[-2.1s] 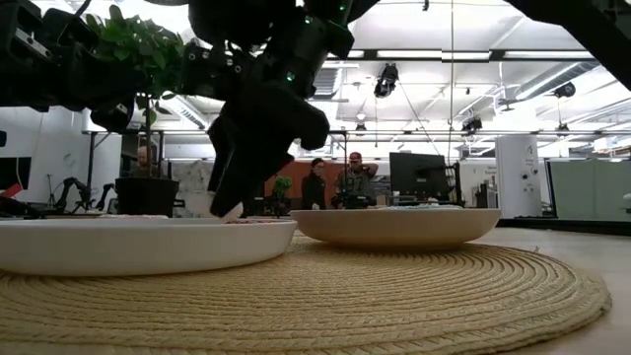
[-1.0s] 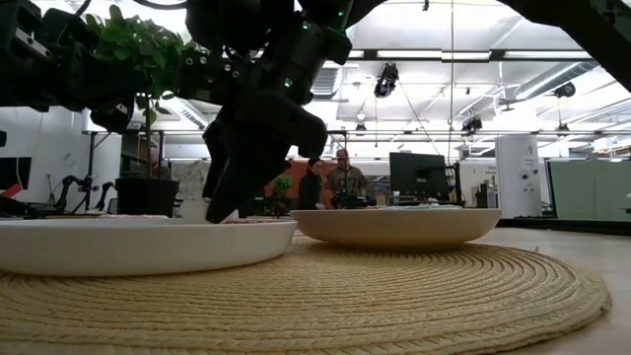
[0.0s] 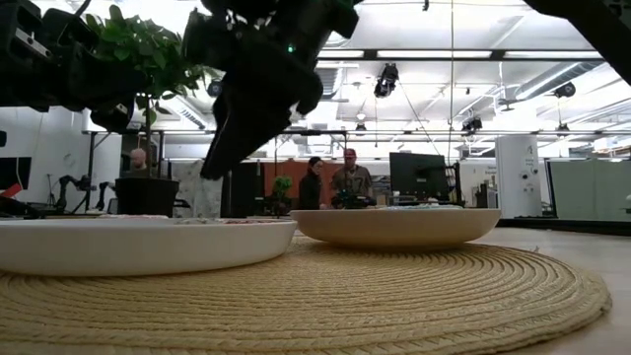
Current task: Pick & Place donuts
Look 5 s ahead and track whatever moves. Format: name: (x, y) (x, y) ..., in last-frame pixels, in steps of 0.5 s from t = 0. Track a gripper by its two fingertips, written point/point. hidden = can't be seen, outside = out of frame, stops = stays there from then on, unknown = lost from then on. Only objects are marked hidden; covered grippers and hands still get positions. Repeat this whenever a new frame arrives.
robot's right gripper: (212, 175)/(205, 176) (225, 74)/(215, 95) outside/(249, 32) outside outside outside outside outside outside outside outside/(616, 21)

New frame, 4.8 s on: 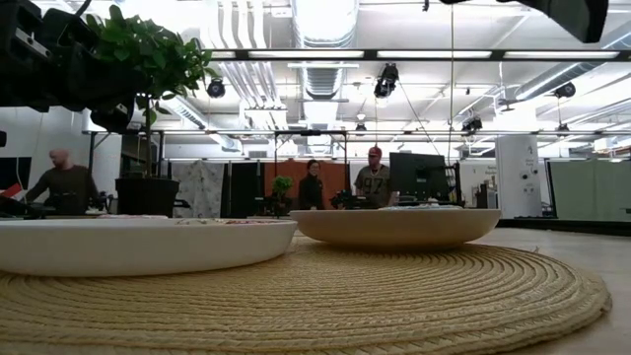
chocolate sprinkled donut: hidden hidden hidden hidden hidden hidden hidden hidden (590, 75) (394, 32) (241, 25)
robot's right gripper: outside/(619, 31) outside/(616, 46) outside outside outside outside outside outside outside/(568, 178) outside/(297, 9) outside/(219, 20)

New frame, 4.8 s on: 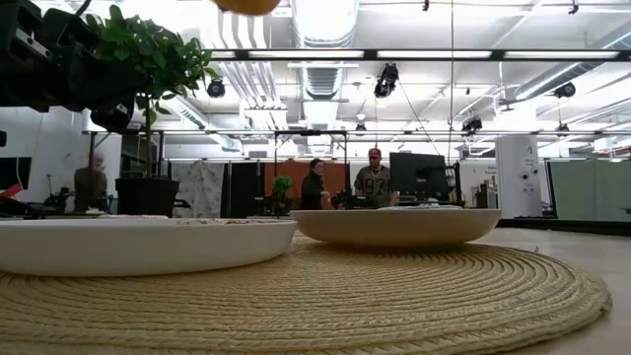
chocolate sprinkled donut: (246, 0) (232, 62) (218, 124) (208, 177) (201, 218) (208, 229) (217, 233) (223, 236) stops
robot's right gripper: outside/(229, 0) (244, 32)/(223, 50) (232, 121)/(214, 129) (221, 177)/(203, 178) (216, 230)/(199, 223) (224, 240)/(206, 233) (238, 246)/(218, 238) (242, 246)/(219, 239) (242, 230)/(214, 224) (219, 159)/(197, 165) (211, 29)/(196, 54)

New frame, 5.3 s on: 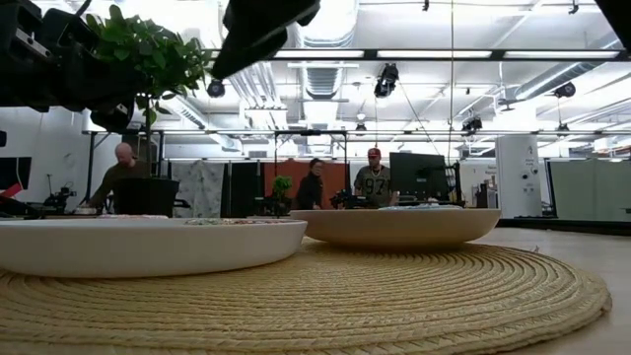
robot's right gripper: (232, 51)/(219, 73) (254, 74)/(239, 93) (306, 84)/(292, 100) (330, 115)/(326, 125) (325, 116)/(326, 124) (321, 112)/(325, 122) (329, 120)/(332, 127) (318, 144)/(321, 149) (332, 184)/(332, 188) (336, 203)/(334, 205) (336, 207)/(333, 209)

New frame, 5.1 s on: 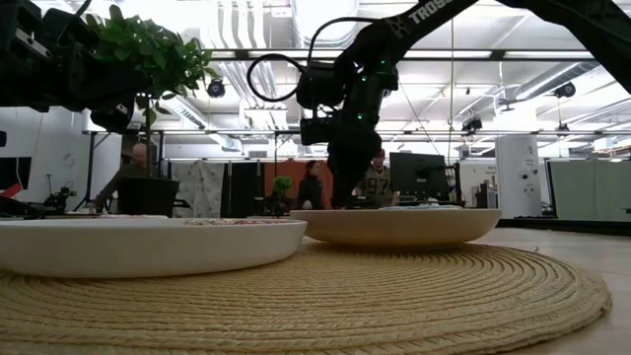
robot's right gripper: (335, 207)/(333, 208) (334, 207)/(332, 208) (333, 206)/(331, 207) (332, 206)/(330, 207) (335, 214)/(332, 215) (338, 222)/(335, 221) (336, 225)/(334, 223) (341, 234)/(339, 231) (341, 234)/(339, 231) (341, 233)/(339, 231) (338, 209)/(337, 209)

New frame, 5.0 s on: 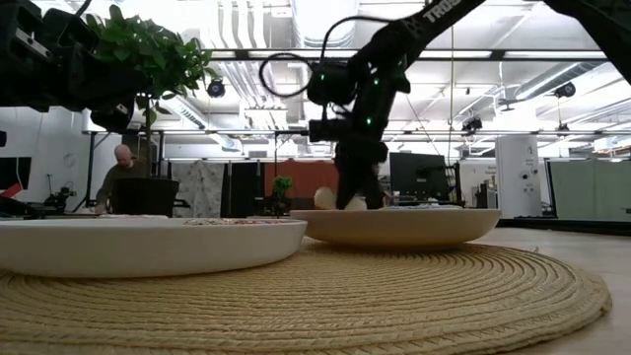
pale yellow donut: (340, 203) (332, 163) (350, 177) (376, 192) (387, 196) (394, 200) (395, 201) (397, 203) (398, 205) stops
robot's right gripper: (338, 209)/(337, 209) (329, 165)/(328, 166) (344, 175)/(339, 177) (387, 199)/(379, 200) (399, 206)/(390, 206) (402, 207)/(393, 208) (405, 209)/(395, 210) (410, 209)/(396, 211) (412, 197)/(398, 200) (411, 199)/(397, 200) (408, 203)/(397, 201)

